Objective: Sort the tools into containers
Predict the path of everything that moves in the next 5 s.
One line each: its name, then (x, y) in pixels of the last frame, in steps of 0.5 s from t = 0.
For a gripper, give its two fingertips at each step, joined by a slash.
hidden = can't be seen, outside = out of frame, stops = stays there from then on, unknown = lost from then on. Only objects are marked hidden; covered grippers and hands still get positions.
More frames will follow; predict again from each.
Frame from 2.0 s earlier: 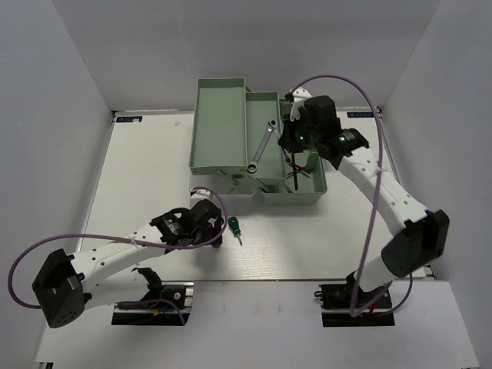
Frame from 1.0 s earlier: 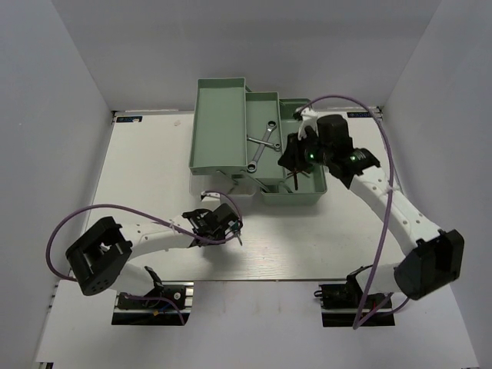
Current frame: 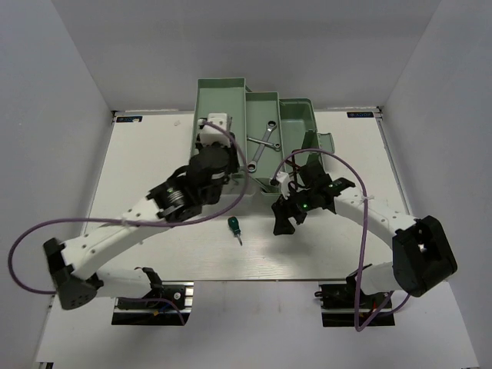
stubby green screwdriver: hidden hidden (219, 138) (219, 138) (219, 138) (219, 138) hidden hidden (239, 148) stops
stubby green screwdriver: (235, 229) (235, 229) (235, 229) (235, 229) (229, 227) (218, 203) hidden hidden (214, 123) (215, 115) (216, 113)
robot's left gripper: (220, 144)/(232, 144) (206, 137)/(225, 135) (186, 142)/(209, 139) (156, 202)/(176, 197) (159, 221)/(179, 214) (172, 237)/(190, 229) (175, 235)/(193, 227) (180, 219)/(195, 212) (169, 227)/(178, 221) (167, 232)/(178, 225) (169, 235)/(180, 228)
robot's right gripper: (273, 232)/(282, 219) (264, 242)/(272, 225) (245, 234)/(258, 216) (228, 232)/(243, 218) (230, 236)/(236, 228) (203, 204)/(205, 193) (208, 138)/(215, 128) (214, 143)/(226, 126) (227, 214)/(219, 197) (217, 205)/(215, 190) (210, 207)/(208, 194)

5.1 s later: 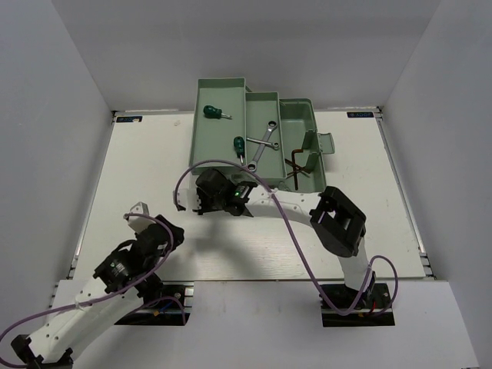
small silver wrench: (263, 143) (264, 143) (269, 143) (275, 142) (275, 142) hidden hidden hidden hidden hidden hidden
stubby green screwdriver: (240, 149) (243, 149) (255, 147) (268, 145) (270, 146) hidden (291, 141) (298, 145) (303, 155) stops
stubby green screwdriver: (216, 113) (217, 113) (223, 113) (235, 111) (237, 112) (239, 111) (251, 108) (267, 110) (280, 118) hidden hidden
green toolbox with clear lid: (258, 144) (259, 144) (262, 143) (263, 142) (263, 141) (264, 141) (267, 139) (274, 136) (282, 137) (287, 142) (288, 142)
robot's left gripper: (171, 236)/(181, 229) (189, 240)/(198, 232) (203, 228)/(207, 224) (207, 215)/(207, 215) (209, 195)/(212, 191) (207, 192)/(210, 187) (210, 178)/(214, 174) (215, 158)/(219, 154) (255, 137)/(259, 135) (226, 131)/(232, 129) (251, 178)/(254, 177)
robot's right gripper: (208, 201)/(208, 196) (211, 200)/(211, 200) (213, 195)/(213, 195) (217, 190)/(217, 190) (220, 200)/(221, 186) (242, 175)/(242, 175) (341, 137)/(341, 137) (328, 166)/(328, 166) (316, 170)/(316, 170) (328, 164)/(328, 164) (332, 160)/(332, 160)

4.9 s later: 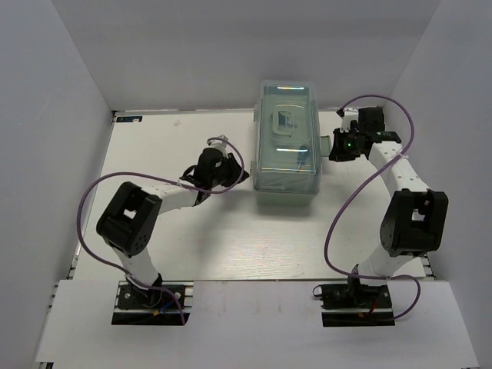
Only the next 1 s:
robot's left gripper: (245, 175)/(249, 174) (254, 181)/(258, 181) (209, 158)/(233, 161)
robot's right gripper: (330, 158)/(330, 158) (333, 163)/(336, 162) (335, 173)/(359, 171)

